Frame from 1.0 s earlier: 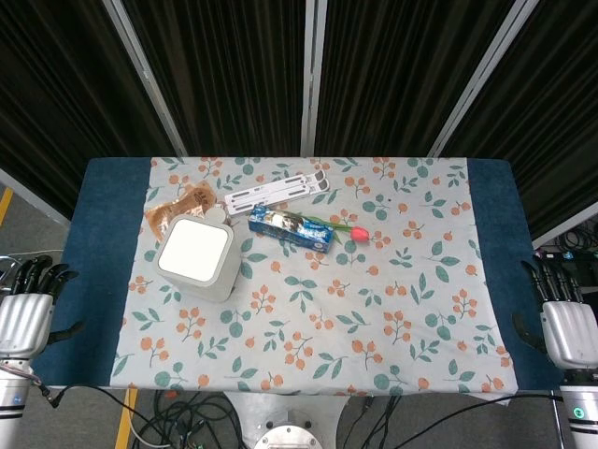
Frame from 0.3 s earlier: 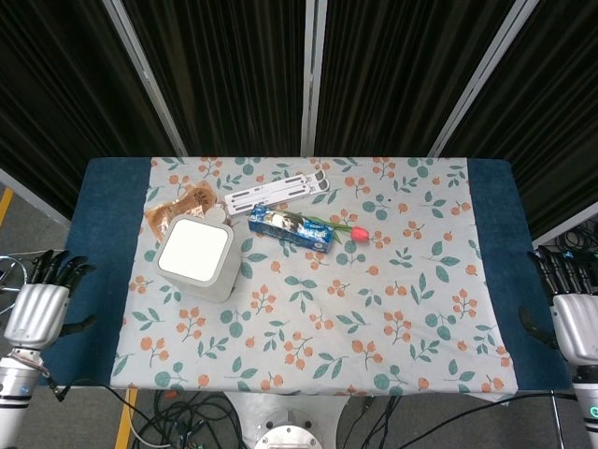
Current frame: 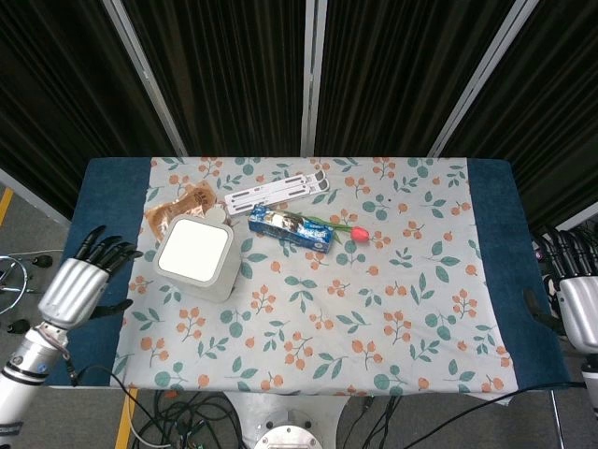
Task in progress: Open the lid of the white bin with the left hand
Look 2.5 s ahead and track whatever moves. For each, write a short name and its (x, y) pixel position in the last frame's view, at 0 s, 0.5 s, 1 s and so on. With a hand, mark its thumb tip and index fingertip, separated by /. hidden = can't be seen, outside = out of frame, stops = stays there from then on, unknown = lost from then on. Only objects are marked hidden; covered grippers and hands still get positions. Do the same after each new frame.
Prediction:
left robot hand: (132, 301)/(142, 254) (199, 291)/(221, 267) (200, 288)/(209, 264) (201, 293)/(205, 272) (156, 271)/(161, 248) (108, 277)/(111, 256)

